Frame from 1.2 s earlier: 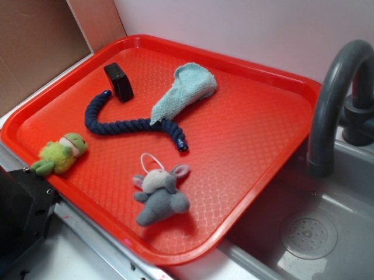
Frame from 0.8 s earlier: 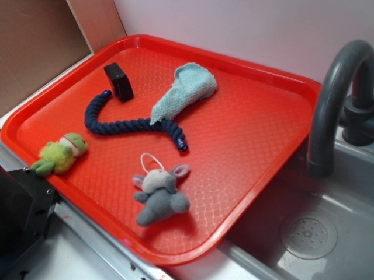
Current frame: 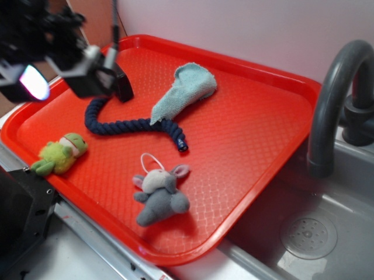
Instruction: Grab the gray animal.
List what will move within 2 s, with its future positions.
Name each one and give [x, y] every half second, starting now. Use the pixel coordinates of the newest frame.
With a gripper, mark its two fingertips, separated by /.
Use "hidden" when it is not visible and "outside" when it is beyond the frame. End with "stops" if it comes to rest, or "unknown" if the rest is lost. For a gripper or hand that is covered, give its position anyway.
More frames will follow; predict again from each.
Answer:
gray plush bunny: [161, 195] [161, 196] [160, 201] [153, 198] [123, 163]
robot's right gripper: [44, 103]/[96, 99] [119, 163]/[171, 157] [142, 199]/[193, 195] [149, 214]/[192, 213] [136, 192]/[170, 191]

